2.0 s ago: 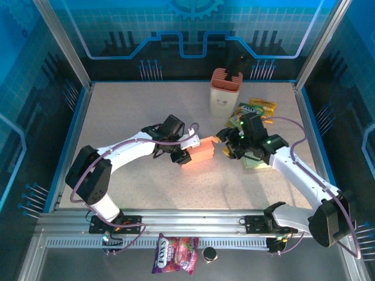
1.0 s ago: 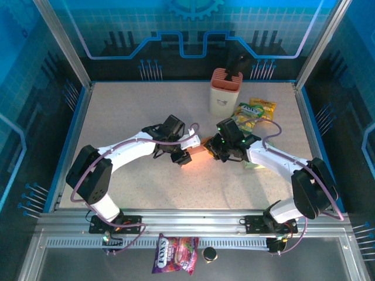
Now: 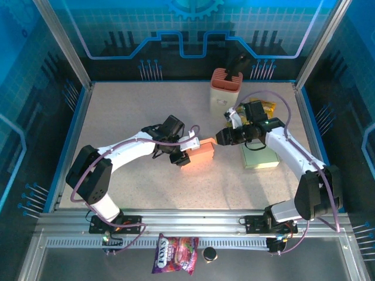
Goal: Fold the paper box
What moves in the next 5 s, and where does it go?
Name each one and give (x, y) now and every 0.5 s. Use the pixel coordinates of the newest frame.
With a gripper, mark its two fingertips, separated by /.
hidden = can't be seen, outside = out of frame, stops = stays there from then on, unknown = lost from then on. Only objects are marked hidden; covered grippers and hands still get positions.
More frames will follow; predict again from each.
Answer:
robot's left gripper: (186, 152)/(188, 161) (185, 152)/(188, 161) (185, 152)/(188, 161) (185, 152)/(188, 161) (185, 152)/(188, 161) (185, 152)/(188, 161) (185, 152)/(188, 160) (184, 150)/(188, 158) (182, 146)/(187, 155) (183, 145)/(188, 154) (176, 136)/(182, 140)
robot's right gripper: (216, 140)/(222, 139) (211, 144)/(216, 141) (214, 141)/(220, 137) (212, 142)/(215, 140) (214, 142)/(216, 141) (214, 142)/(214, 142) (212, 142)/(213, 142) (212, 143)/(213, 143) stops

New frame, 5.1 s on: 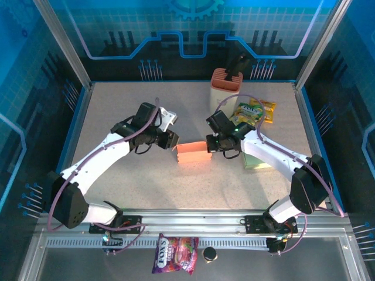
robot's left gripper: (173, 138)/(177, 140) (169, 151)/(174, 153) (172, 149)/(177, 151) (173, 149)/(175, 151) (174, 148)/(175, 149) (176, 147)/(176, 147) (178, 145)/(179, 145) (178, 148)/(178, 148) (178, 151)/(178, 151) stops
robot's right gripper: (213, 145)/(213, 145) (213, 145)/(213, 145) (213, 146)/(214, 146) (213, 146)/(214, 146) (213, 146)/(214, 146) (213, 146)/(213, 145) (213, 146)/(214, 146) (213, 146)/(213, 145) (213, 147)/(213, 147) (216, 137)/(227, 141) (218, 134)/(221, 149)

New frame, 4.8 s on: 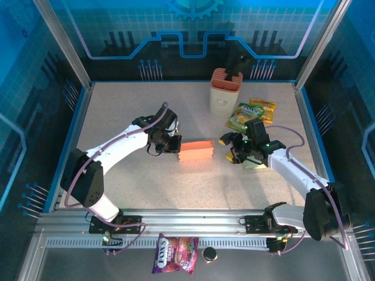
pink paper box: (196, 150) (196, 150) (196, 150) (196, 150) (195, 150) (195, 150) (195, 150) (196, 150) (198, 154) (196, 163) (196, 163)
robot's left gripper: (178, 151)/(178, 151) (179, 151)/(179, 151) (178, 151)/(179, 151) (178, 151)/(180, 151) (171, 144)/(178, 141) (174, 149)/(180, 144) (175, 152)/(179, 149) (176, 151)/(179, 149) (179, 156)/(182, 156) (176, 166)/(180, 165) (170, 154)/(177, 152)
robot's right gripper: (221, 142)/(226, 154) (212, 135)/(215, 150) (209, 140)/(211, 151) (210, 144)/(211, 150) (209, 145)/(211, 150) (209, 145)/(211, 150) (209, 145)/(210, 150) (207, 141)/(211, 153) (211, 139)/(215, 154) (220, 150)/(225, 164) (218, 134)/(230, 149)

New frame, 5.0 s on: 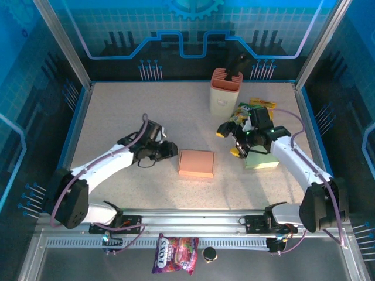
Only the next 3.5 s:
robot's left gripper: (170, 154)/(177, 152) (126, 126)/(144, 117) (111, 140)/(131, 132) (111, 141)/(132, 134) (115, 141)/(135, 136) (118, 131)/(137, 128) (121, 137)/(140, 136) (122, 130)/(141, 129)
robot's right gripper: (218, 135)/(230, 150) (262, 121)/(284, 130) (256, 143)/(279, 144) (247, 137)/(267, 136) (247, 133)/(267, 133) (246, 131)/(266, 130) stops

